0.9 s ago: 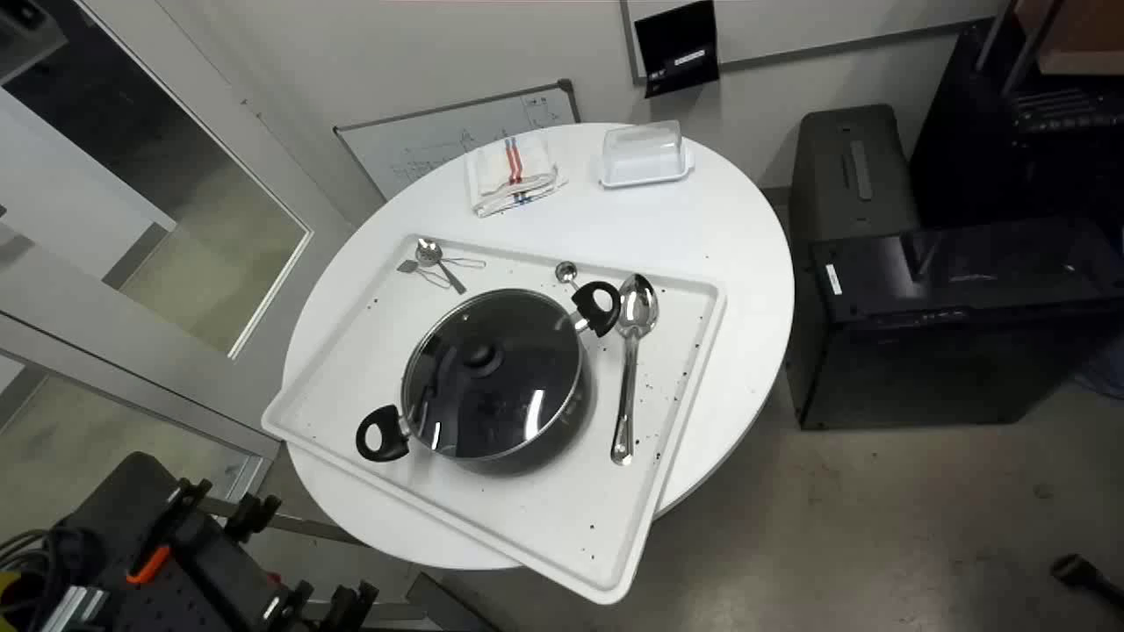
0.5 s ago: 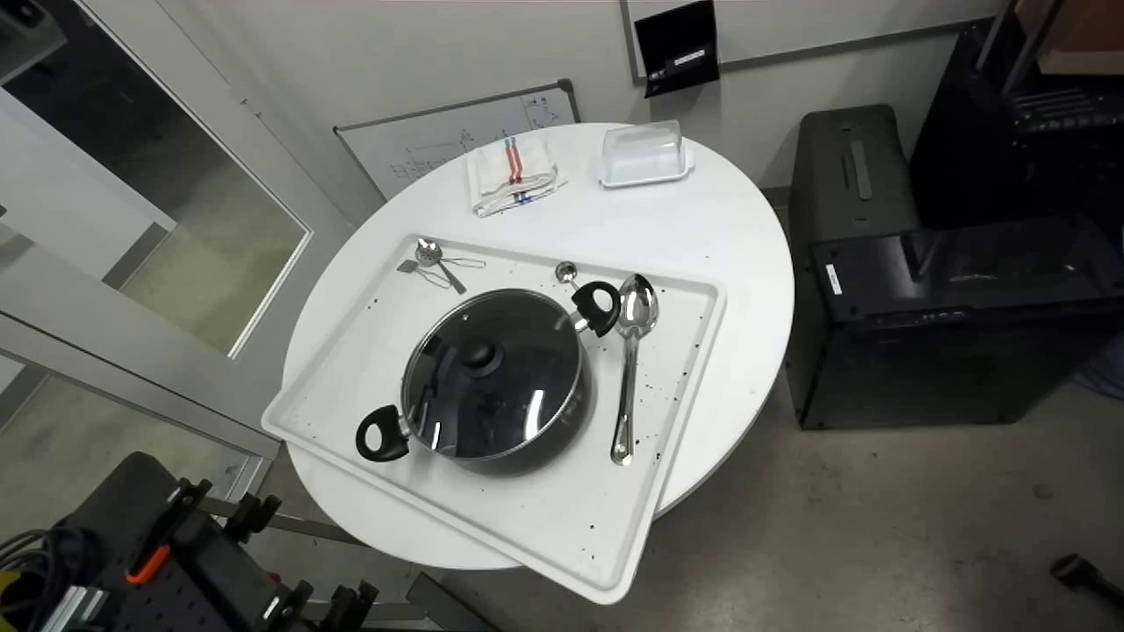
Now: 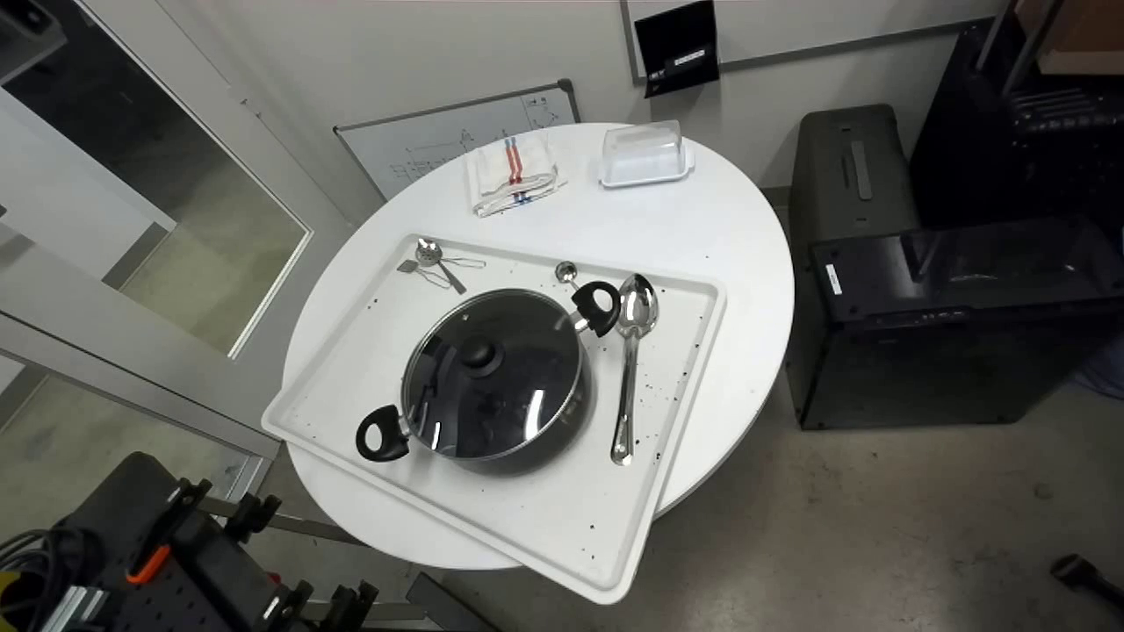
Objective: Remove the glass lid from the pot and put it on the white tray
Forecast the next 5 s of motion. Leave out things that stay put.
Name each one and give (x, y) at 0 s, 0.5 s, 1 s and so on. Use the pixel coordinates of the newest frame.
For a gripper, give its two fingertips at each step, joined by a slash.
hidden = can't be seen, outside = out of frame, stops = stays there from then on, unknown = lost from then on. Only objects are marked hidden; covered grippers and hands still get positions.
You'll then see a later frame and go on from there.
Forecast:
gripper: (55, 33)/outside (173, 103)/(121, 85) (305, 216)/(271, 192) (376, 309)/(349, 272) (432, 355)/(404, 313) (464, 376)/(440, 329) (486, 378)/(464, 331) (496, 383)/(474, 338) (497, 374)/(480, 344) (495, 368)/(482, 345) (492, 362)/(479, 339)

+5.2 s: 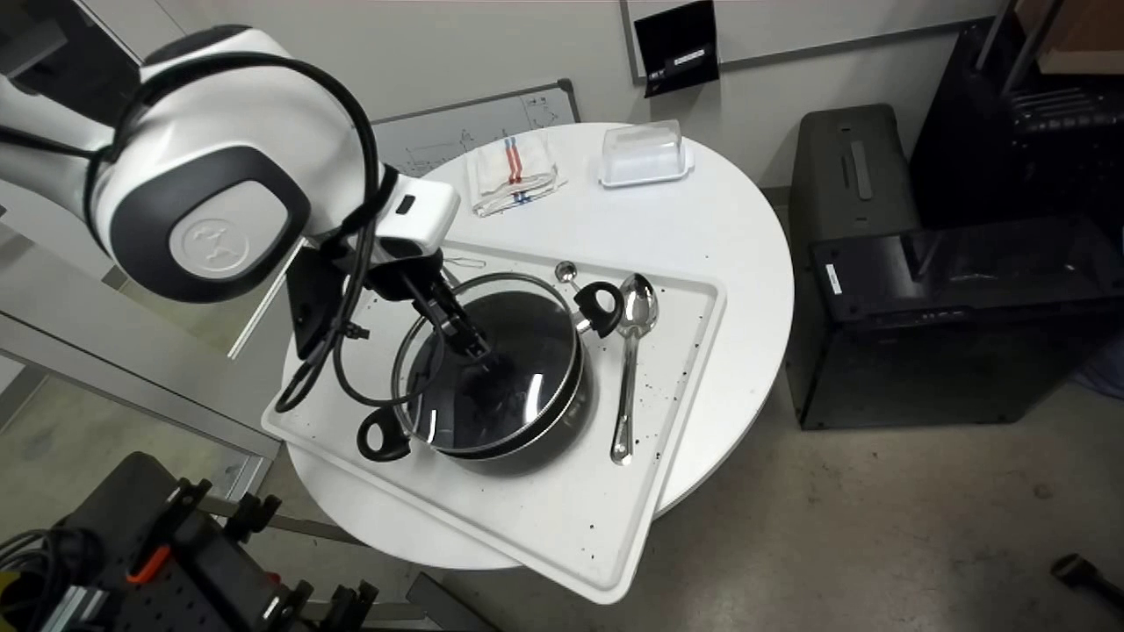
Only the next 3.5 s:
glass lid with black knob: (485, 363) (451, 348) (403, 328) (364, 319) (369, 335) (384, 351) (390, 357) (395, 363)
gripper: (484, 355)/(471, 331) (454, 339)/(439, 320) (400, 310)/(384, 300) (358, 301)/(343, 295) (363, 319)/(347, 315) (391, 347)/(377, 340) (394, 349)/(380, 340) (392, 345)/(366, 330)

